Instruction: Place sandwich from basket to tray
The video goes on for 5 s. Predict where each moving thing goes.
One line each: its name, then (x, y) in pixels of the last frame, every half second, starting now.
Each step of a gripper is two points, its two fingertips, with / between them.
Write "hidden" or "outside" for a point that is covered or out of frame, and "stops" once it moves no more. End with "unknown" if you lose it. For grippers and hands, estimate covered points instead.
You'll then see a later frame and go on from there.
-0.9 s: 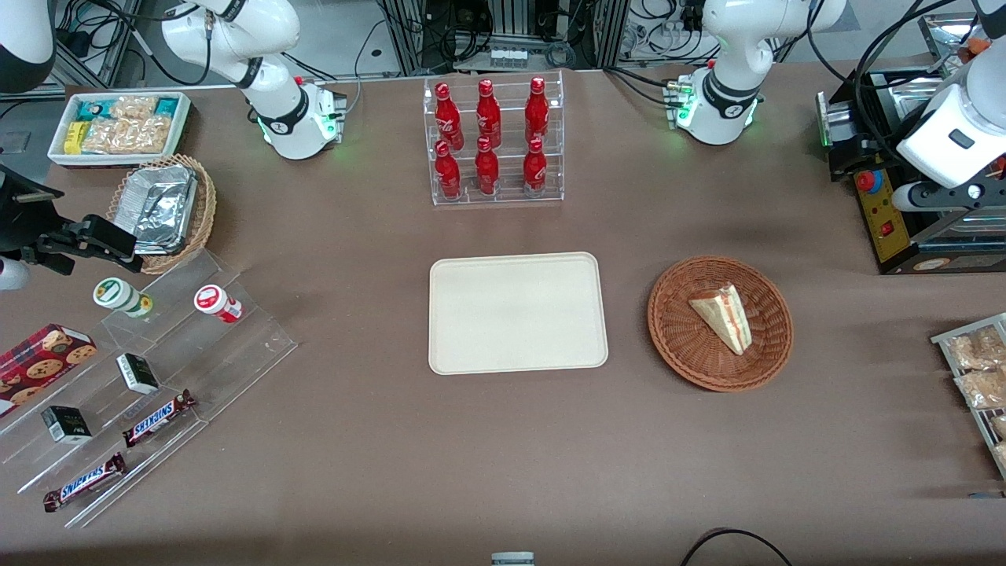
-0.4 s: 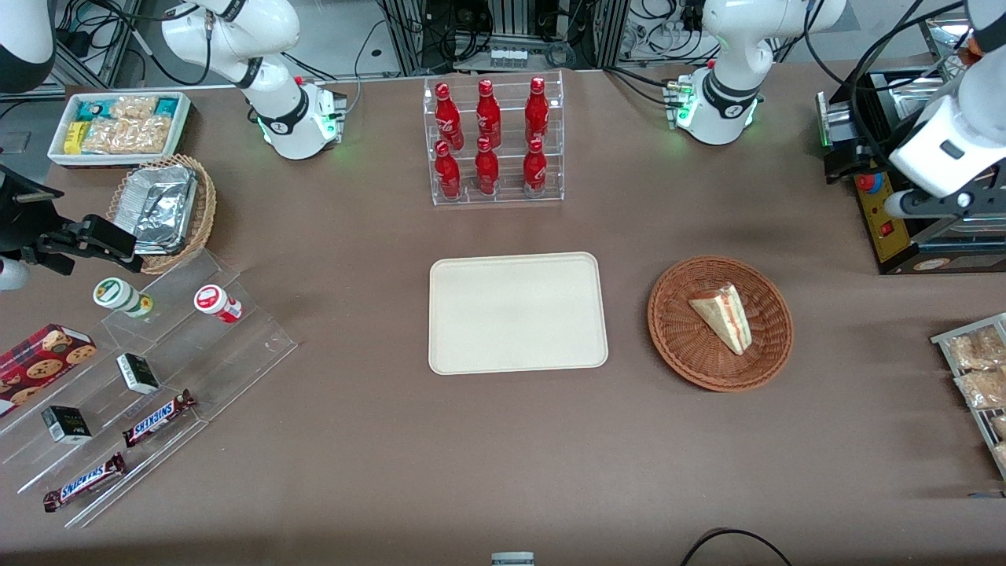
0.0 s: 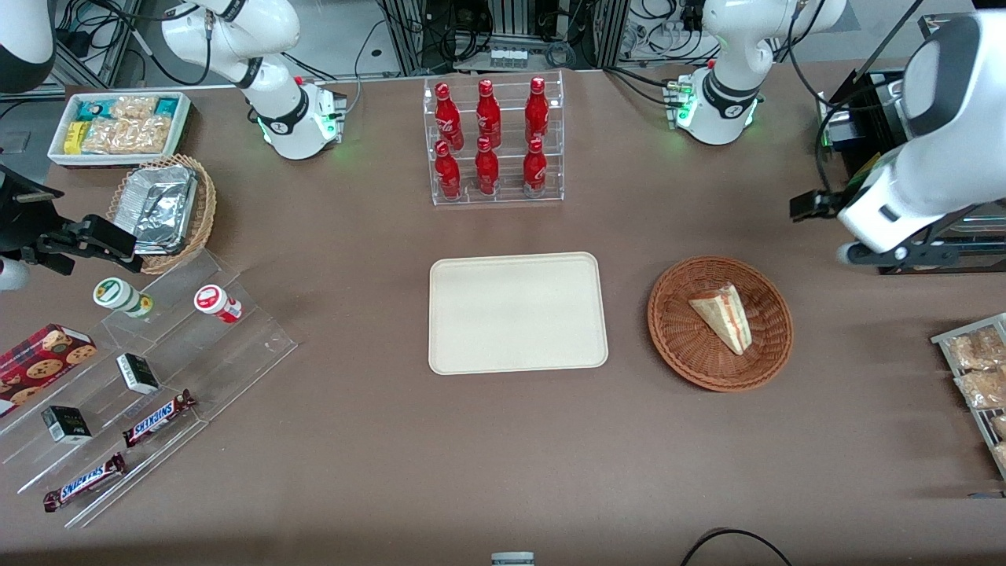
triangular sandwich: (723, 316) (723, 316) (723, 316) (723, 316) (723, 316) (698, 317) (674, 317) (640, 317) (553, 314) (523, 316) (519, 318)
gripper: (796, 217)/(855, 217) (759, 261)/(810, 262) (732, 283)/(776, 271) (722, 302)/(754, 274) (715, 311)/(743, 281) (707, 311)/(730, 288) (713, 306)/(721, 298) (632, 294)/(638, 291) (536, 285)/(543, 284) (514, 295)/(520, 293) (507, 299)/(525, 294)

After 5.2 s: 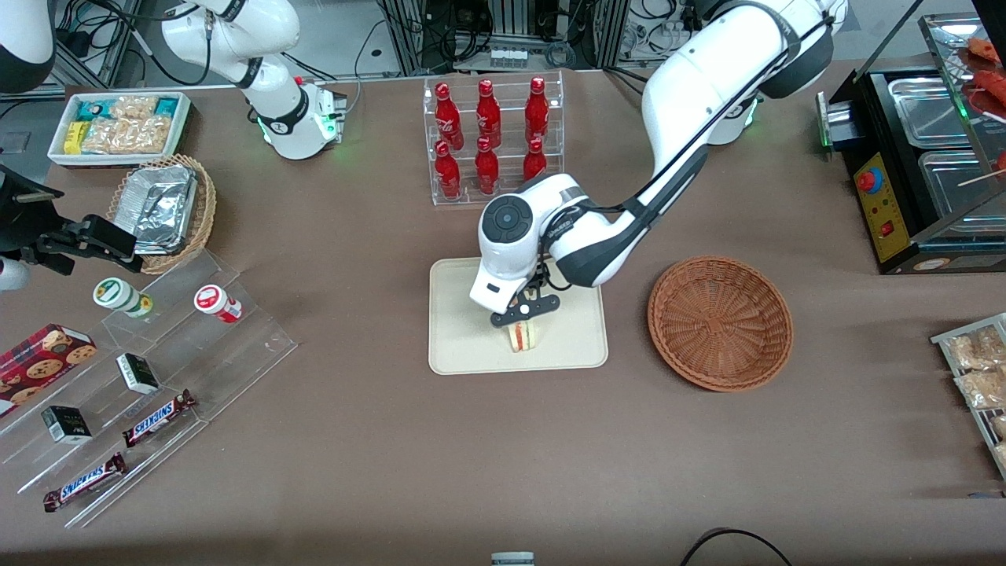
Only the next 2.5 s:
gripper: (499, 301)/(527, 292) (528, 300)/(573, 283) (619, 315)/(668, 297) (687, 297)/(742, 283) (767, 235)/(830, 229) (856, 190)/(923, 183)

